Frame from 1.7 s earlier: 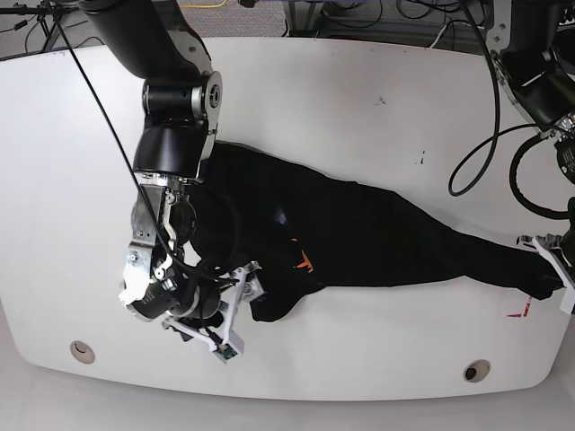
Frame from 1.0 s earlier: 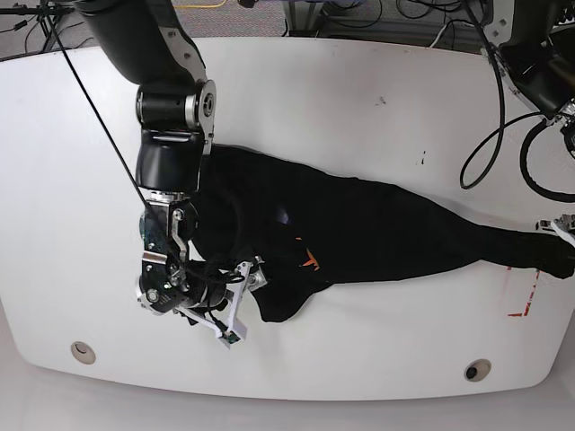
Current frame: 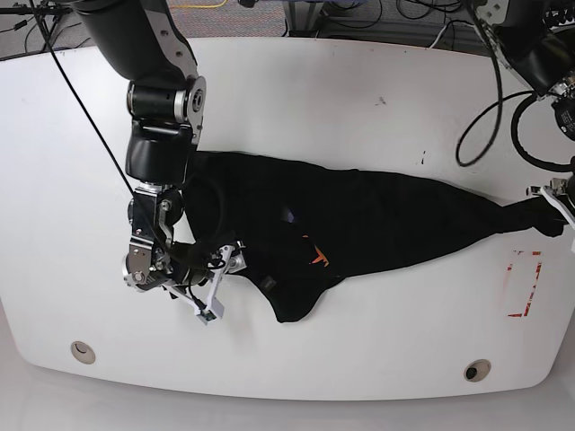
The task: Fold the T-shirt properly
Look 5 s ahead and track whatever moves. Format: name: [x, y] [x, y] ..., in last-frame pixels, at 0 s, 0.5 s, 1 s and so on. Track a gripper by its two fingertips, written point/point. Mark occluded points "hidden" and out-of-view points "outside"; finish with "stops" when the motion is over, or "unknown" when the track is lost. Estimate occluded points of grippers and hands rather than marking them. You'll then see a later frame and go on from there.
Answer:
black T-shirt: [329, 221] [328, 221] [326, 221] [325, 221] [326, 221] [327, 221] [305, 223] [289, 238] [284, 276] [280, 332] [274, 376]
robot's left gripper: [550, 234]/[548, 234] [550, 237]/[548, 237] [550, 237]/[548, 237] [550, 237]/[548, 236] [550, 237]/[548, 237] [549, 237]/[547, 237] [516, 246]/[514, 246] [498, 267]/[496, 266] [490, 316]/[488, 315] [518, 365]/[516, 365] [560, 399]/[558, 399]
robot's right gripper: [244, 265]/[207, 278] [242, 269]/[205, 282] [228, 266]/[193, 269] [237, 264]/[203, 265] [249, 264]/[215, 264] [232, 260]/[230, 260] [206, 262]/[204, 263] [181, 287]/[178, 288] [158, 341]/[155, 341] [134, 397]/[131, 397] outside

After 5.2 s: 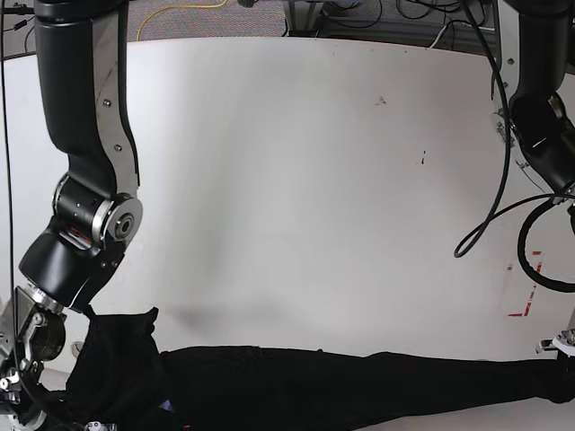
black T-shirt: [270, 388] [286, 331] [301, 270] [302, 230] [299, 213] [300, 206] stops
robot's left gripper: [561, 399]/[559, 399] [551, 377]/[549, 377] [540, 289]/[539, 289] [528, 230]/[526, 230] [530, 200]/[528, 199] [533, 196]/[531, 196] [535, 203]/[533, 203] [534, 205]/[533, 205] [534, 205]/[532, 205] [534, 205]/[532, 205] [533, 214]/[531, 213]
robot's right gripper: outside [97, 413]/[94, 413] [134, 299]/[132, 299] [150, 229]/[147, 230] [157, 189]/[151, 190] [170, 202]/[126, 215] [197, 252]/[151, 261] [240, 265]/[200, 272] [247, 266]/[208, 271] [250, 258]/[223, 263] [240, 252]/[238, 252]

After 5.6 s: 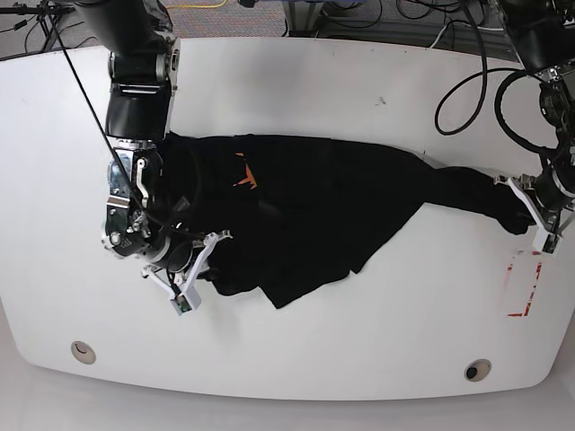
black T-shirt: [301, 207] [280, 273] [273, 346] [280, 391] [301, 341] [290, 289] [271, 235] [269, 206] [276, 192] [281, 186] [280, 186]
robot's left gripper: [515, 233]/[513, 232] [538, 290]/[536, 290] [569, 377]/[567, 377] outside [552, 369]/[550, 369] [513, 288]/[511, 288] [516, 234]/[515, 233] [513, 198]/[511, 198] [513, 186]/[512, 186] [525, 181]/[523, 181] [525, 185]/[524, 184]
robot's right gripper: [221, 278]/[219, 278] [188, 343]/[186, 343] outside outside [137, 416]/[135, 417] [147, 291]/[145, 292] [157, 214]/[155, 215] [170, 173]/[168, 174] [185, 153]/[174, 156] [207, 174]/[165, 186] [203, 207]/[160, 215]

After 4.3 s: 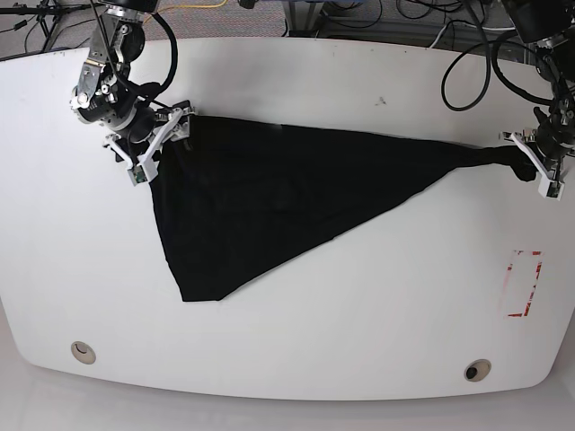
black T-shirt: [282, 187] [280, 186] [280, 186] [280, 186] [281, 186] [283, 192] [285, 203] [294, 260] [304, 327] [314, 395] [310, 364]
robot's left gripper: [525, 180]/[523, 180] [525, 181]/[523, 181] [526, 189]/[525, 189] [526, 189]/[525, 188] [526, 189]/[525, 189] [526, 190]/[524, 190] [531, 216]/[529, 215] [546, 278]/[544, 278] outside outside outside
robot's right gripper: [196, 155]/[163, 164] [209, 195]/[165, 206] [191, 228]/[149, 233] [172, 238]/[135, 236] [194, 242]/[158, 240] [210, 243]/[192, 242] [184, 258]/[182, 258] [154, 325]/[153, 325] [134, 418]/[132, 419] outside outside

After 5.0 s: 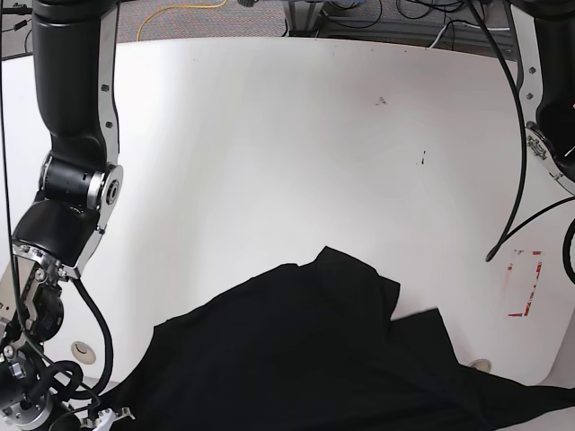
black T-shirt: [310, 364] [304, 343] [309, 295] [313, 223] [301, 193] [300, 186] [299, 178] stops
robot's left gripper: outside outside [559, 320]/[557, 320] [543, 233]/[541, 233] [537, 179]/[536, 178] [537, 170]/[535, 169] [547, 165]/[522, 160] [546, 174]/[512, 168] [545, 191]/[516, 186] [556, 193]/[526, 190] [531, 194]/[500, 191]
robot's right gripper: outside outside [135, 354]/[133, 355] [153, 227]/[151, 228] [171, 170]/[169, 171] [178, 152]/[176, 153] [178, 151]/[176, 151] [179, 152]/[177, 153] [179, 152]/[177, 153] [181, 156]/[179, 157] [183, 160]/[182, 161]

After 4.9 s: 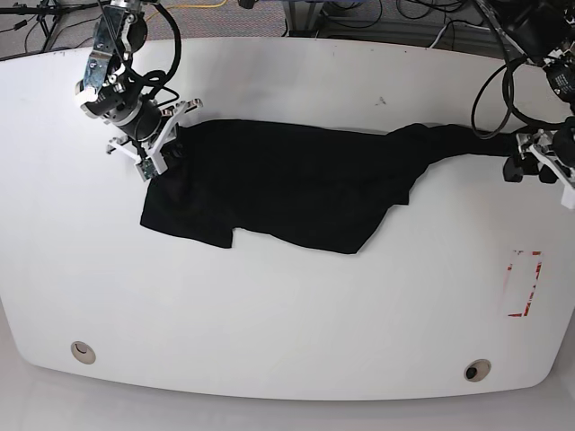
black T-shirt: [302, 179] [304, 179] [306, 179] [307, 180] [307, 180] [325, 187] [354, 213] [353, 263] [343, 333] [344, 348] [344, 336]
robot's left gripper: [542, 189]/[511, 188] [477, 216]/[446, 209] [436, 233]/[404, 221] [413, 210]/[382, 199] [382, 197]/[380, 196] [415, 229]/[413, 228] [460, 256]/[458, 255] [499, 313]/[497, 312] [524, 401]/[521, 401] outside [496, 389]/[493, 388]
robot's right gripper: [183, 160]/[181, 161] [183, 164]/[181, 164] [183, 164]/[182, 164] [183, 167]/[181, 168] [183, 167]/[181, 168] [182, 170]/[180, 171] [187, 215]/[185, 216] [178, 297]/[176, 298] [157, 386]/[155, 387] outside [141, 382]/[139, 383]

